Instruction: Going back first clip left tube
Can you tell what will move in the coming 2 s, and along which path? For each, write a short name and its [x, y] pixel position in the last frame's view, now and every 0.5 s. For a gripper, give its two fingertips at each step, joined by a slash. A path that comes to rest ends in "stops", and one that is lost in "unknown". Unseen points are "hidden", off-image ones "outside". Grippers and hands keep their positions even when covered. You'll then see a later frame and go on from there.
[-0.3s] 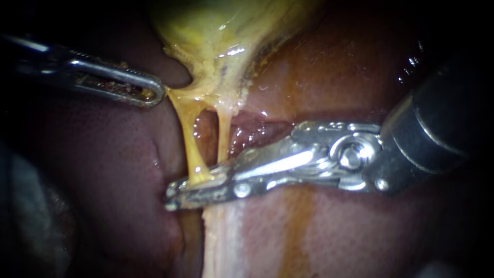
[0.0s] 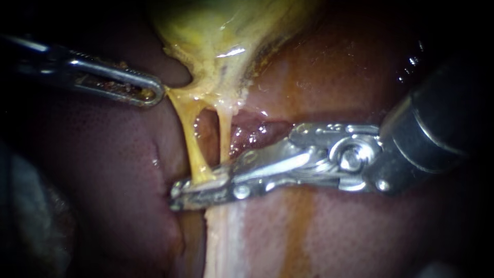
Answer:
right gripper: [173, 188]/[171, 206] [186, 163]/[181, 196] [222, 141]/[217, 188] [276, 132]/[273, 186] [293, 131]/[291, 185]

